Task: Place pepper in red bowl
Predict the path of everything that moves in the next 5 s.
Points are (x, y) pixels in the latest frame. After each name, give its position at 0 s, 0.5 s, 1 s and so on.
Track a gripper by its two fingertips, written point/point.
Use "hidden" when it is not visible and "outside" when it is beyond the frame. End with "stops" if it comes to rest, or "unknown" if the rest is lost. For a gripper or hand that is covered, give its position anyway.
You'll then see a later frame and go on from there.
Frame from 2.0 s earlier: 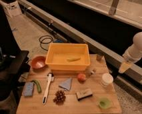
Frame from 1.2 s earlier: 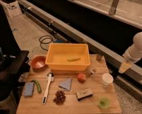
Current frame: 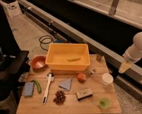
robot's right gripper: (121, 72)/(123, 57) (119, 67)/(120, 51) (107, 70)/(103, 53) (105, 71)/(100, 54) (99, 71)/(93, 54) (80, 75)/(74, 58) (68, 79)/(61, 62) (68, 79)/(61, 62) (61, 78)/(51, 64) (51, 77)/(37, 67) (50, 77)/(36, 67)

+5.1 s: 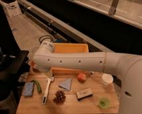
white dish brush: (48, 87) (48, 87) (48, 87) (48, 87) (48, 87) (48, 87) (48, 87) (51, 88) (51, 88) stops
robot's right gripper: (50, 77)/(36, 68) (47, 78)/(31, 72) (44, 81)/(29, 76) (41, 85)/(26, 79) (41, 85)/(26, 79) (42, 87)/(29, 79) (44, 87)/(31, 80) (47, 88)/(33, 83) (48, 89)/(34, 85) (48, 89)/(34, 86) (45, 89)/(37, 87)

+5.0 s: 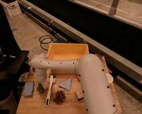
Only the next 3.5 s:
green pepper: (40, 86) (40, 85) (39, 80) (38, 72) (40, 63) (41, 56) (40, 54) (39, 54)
robot's right gripper: (45, 89)/(37, 87) (41, 88)/(40, 87) (39, 83)/(38, 82) (39, 74)/(38, 73) (42, 64)/(41, 64) (41, 56)/(40, 55) (40, 56)/(38, 54) (43, 59)/(33, 52)

